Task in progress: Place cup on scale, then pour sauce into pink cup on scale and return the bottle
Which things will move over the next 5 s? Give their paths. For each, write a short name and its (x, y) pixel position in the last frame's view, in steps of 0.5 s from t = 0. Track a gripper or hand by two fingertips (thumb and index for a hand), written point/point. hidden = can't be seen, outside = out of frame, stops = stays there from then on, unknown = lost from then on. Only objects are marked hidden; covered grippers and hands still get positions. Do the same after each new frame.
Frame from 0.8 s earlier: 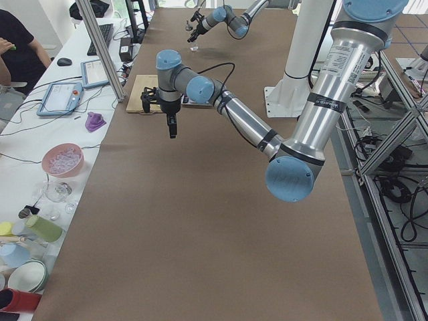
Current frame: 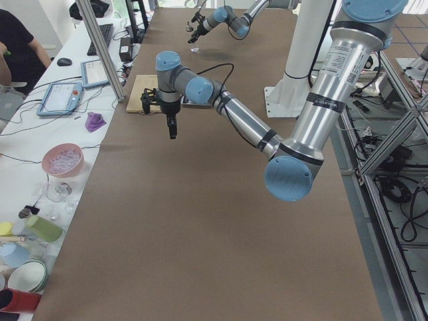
green-handled metal rod: (7, 53) (2, 47) hidden hidden hidden hidden hidden hidden (59, 56) (49, 46) (33, 27)
person's hand: (4, 46)/(7, 49) outside outside outside outside outside outside outside (19, 54)/(26, 59) (16, 52)/(23, 57) (12, 49)/(18, 54)
robot's left gripper: (173, 138)/(171, 123) (174, 139)/(172, 124) (173, 139)/(172, 124) (173, 140)/(171, 125) (173, 139)/(171, 125) (173, 139)/(172, 124) (172, 133)/(171, 118) (166, 132)/(167, 117) (138, 160)/(145, 143) (139, 222)/(149, 198) (162, 249)/(170, 222)
robot's right gripper: (189, 43)/(192, 37) (190, 42)/(192, 37) (189, 43)/(192, 37) (190, 43)/(194, 35) (196, 40)/(200, 32) (208, 33)/(210, 26) (213, 13)/(213, 7) (212, 1)/outside outside outside (213, 1)/outside

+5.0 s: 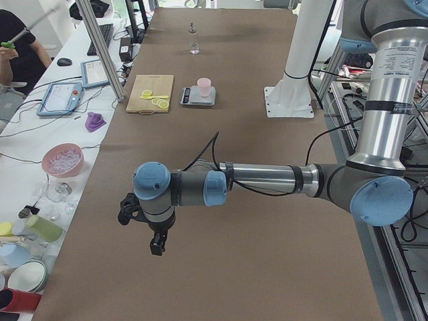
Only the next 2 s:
green-handled metal rod: (32, 26) (4, 48) hidden hidden hidden
robot's left gripper: (162, 249)/(170, 222) (166, 245)/(170, 218) (167, 238)/(171, 212) (170, 236)/(173, 211) (171, 236)/(174, 211)

